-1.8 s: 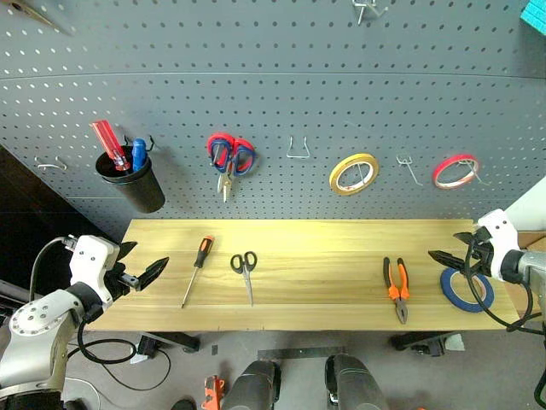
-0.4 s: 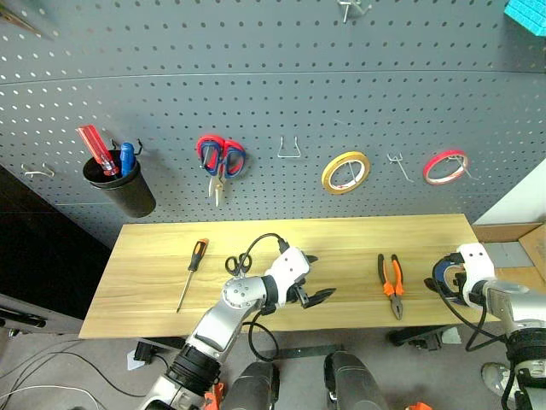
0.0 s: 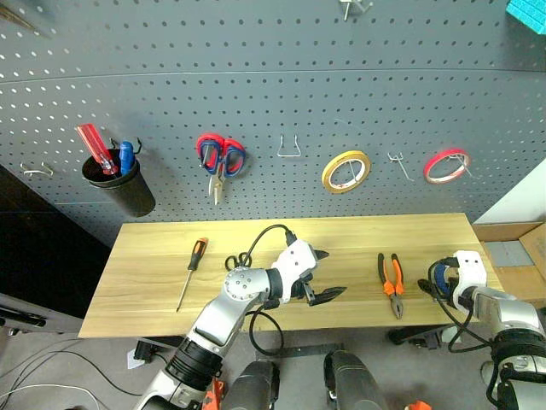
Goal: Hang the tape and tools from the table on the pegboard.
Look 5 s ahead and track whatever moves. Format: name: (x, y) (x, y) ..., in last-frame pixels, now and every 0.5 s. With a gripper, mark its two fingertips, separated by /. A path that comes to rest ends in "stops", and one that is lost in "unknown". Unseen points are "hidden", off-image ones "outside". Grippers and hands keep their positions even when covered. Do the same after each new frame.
blue tape roll: (457, 281) (456, 283) (449, 218) (415, 181) (384, 172) (381, 170) (384, 169) (388, 170) (393, 172) (392, 170) (397, 171)
orange and black pliers: (392, 284) (392, 285) (381, 276) (377, 273) (380, 275) (383, 277) (384, 277) (387, 278) (393, 279) (358, 189) (314, 65)
black-handled scissors: (241, 274) (241, 274) (232, 277) (228, 278) (230, 277) (232, 275) (233, 274) (233, 274) (236, 273) stops
orange and black screwdriver: (193, 271) (194, 270) (180, 276) (174, 278) (177, 276) (180, 274) (182, 273) (184, 271) (188, 269) hidden hidden
left gripper: (329, 254)/(347, 288) (328, 248)/(344, 283) (324, 214)/(343, 244) (310, 197)/(334, 225) (299, 193)/(325, 219) (295, 202)/(319, 228) (292, 237)/(312, 266) (292, 256)/(311, 288) (292, 256)/(311, 291) (258, 216)/(284, 243) (224, 192)/(258, 212)
right gripper: (438, 264)/(418, 282) (442, 282)/(436, 286) (429, 225)/(418, 231) (395, 192)/(383, 198) (367, 182)/(356, 188) (383, 209)/(361, 217) (402, 249)/(378, 262) (401, 266)/(380, 276) (398, 275)/(384, 281) (361, 189)/(346, 202) (325, 57)/(299, 66)

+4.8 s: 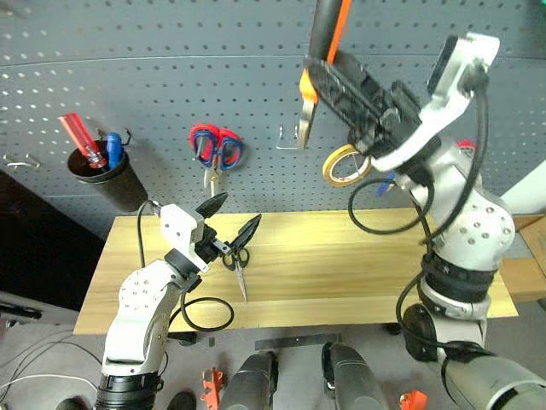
orange and black pliers: (320, 60) (304, 73) (290, 87) (284, 105) (289, 125) (291, 129) (290, 130) (297, 129) (298, 129) (294, 130) (293, 130)
left gripper: (228, 193)/(261, 214) (218, 190)/(254, 209) (210, 187)/(250, 205) (212, 187)/(252, 204) (207, 188)/(248, 203) (203, 215)/(245, 225) (203, 256)/(246, 260) (207, 276)/(249, 278) (217, 275)/(250, 276) (228, 272)/(246, 272) (238, 266)/(244, 267)
right gripper: (331, 51)/(305, 60) (317, 65)/(289, 76) (304, 81)/(275, 93) (300, 98)/(269, 114) (306, 109)/(267, 127) (317, 166)/(286, 192) (324, 249)/(308, 281) (313, 251)/(300, 286) (309, 252)/(297, 288) (308, 249)/(296, 286) (306, 245)/(295, 283)

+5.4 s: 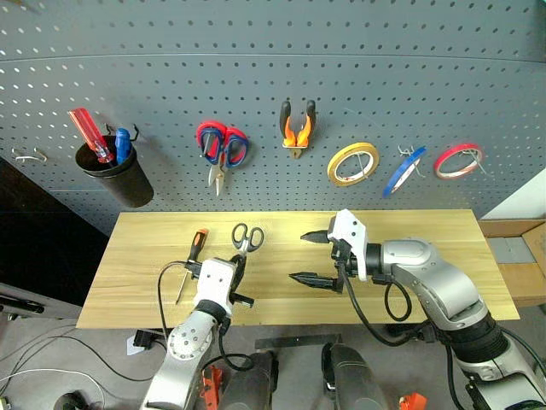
black-handled scissors: (243, 250) (232, 194) (207, 180) (213, 170) (208, 171) (215, 167) (214, 166) (212, 166) (211, 165) (207, 166) (210, 160)
orange and black screwdriver: (192, 262) hidden hidden hidden hidden hidden hidden hidden (189, 264) (187, 265) (169, 173)
left gripper: (239, 255)/(246, 257) (225, 199)/(235, 203) (200, 190)/(211, 192) (207, 181)/(218, 184) (204, 177)/(212, 179) (192, 195)/(232, 196) (183, 225)/(226, 227) (179, 235)/(212, 237) (174, 244)/(199, 248) (188, 250)/(195, 254) (164, 162)/(176, 161)
right gripper: (300, 237)/(288, 275) (296, 219)/(283, 254) (293, 202)/(278, 237) (290, 195)/(276, 233) (290, 195)/(275, 232) (290, 195)/(275, 232) (295, 209)/(281, 247) (298, 227)/(287, 265) (301, 246)/(292, 283) (299, 243)/(290, 281) (282, 202)/(274, 252)

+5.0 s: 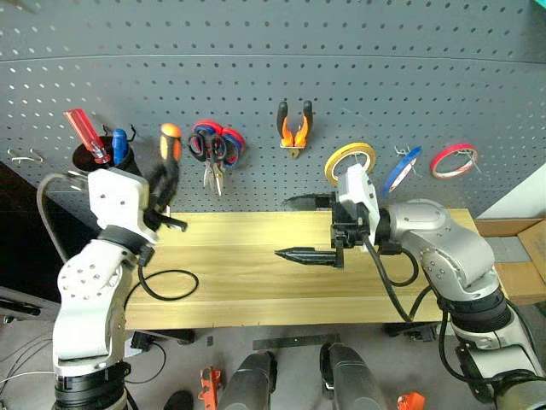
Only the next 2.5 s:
black-handled scissors: (210, 160) (220, 164) stops
orange and black screwdriver: (169, 173) (120, 109) (85, 93) (73, 111) (105, 167) (105, 169)
left gripper: (164, 162)/(176, 161) (111, 109)/(127, 108) (73, 93)/(93, 94) (61, 108)/(80, 108) (54, 114)/(115, 122) (155, 204)/(193, 219)
right gripper: (282, 202)/(274, 252) (278, 182)/(267, 231) (272, 168)/(259, 217) (264, 149)/(248, 200) (264, 143)/(248, 195) (276, 160)/(262, 208)

